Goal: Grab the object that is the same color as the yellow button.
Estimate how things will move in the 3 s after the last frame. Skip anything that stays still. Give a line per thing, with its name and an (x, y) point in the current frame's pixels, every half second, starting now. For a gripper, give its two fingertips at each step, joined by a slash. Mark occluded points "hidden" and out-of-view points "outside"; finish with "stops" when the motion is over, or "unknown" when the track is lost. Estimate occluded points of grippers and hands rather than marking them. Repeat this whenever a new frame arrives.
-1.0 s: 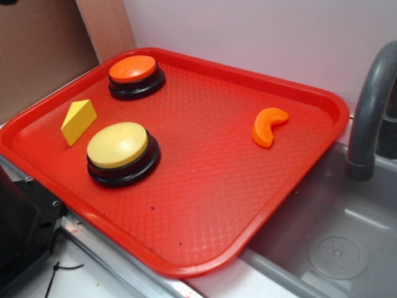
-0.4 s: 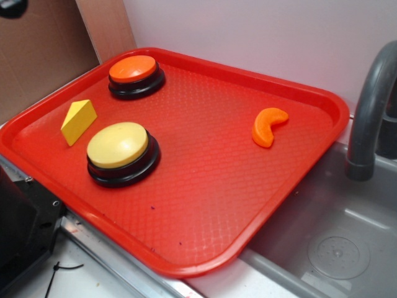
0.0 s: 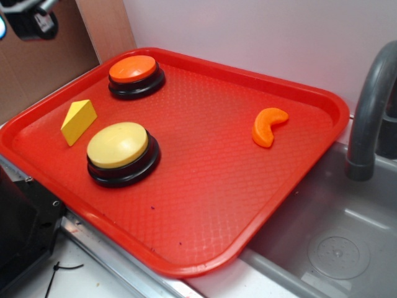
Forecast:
yellow triangular block: (79, 121) (79, 121) (79, 121) (80, 121) (80, 109) (84, 70) (107, 30)
robot's right gripper: (2, 37)/(46, 35) (19, 77)/(68, 72) (46, 104)/(92, 97) (72, 121)/(113, 115) (77, 120)/(101, 116) (84, 78)/(108, 78) (139, 22)/(162, 21)

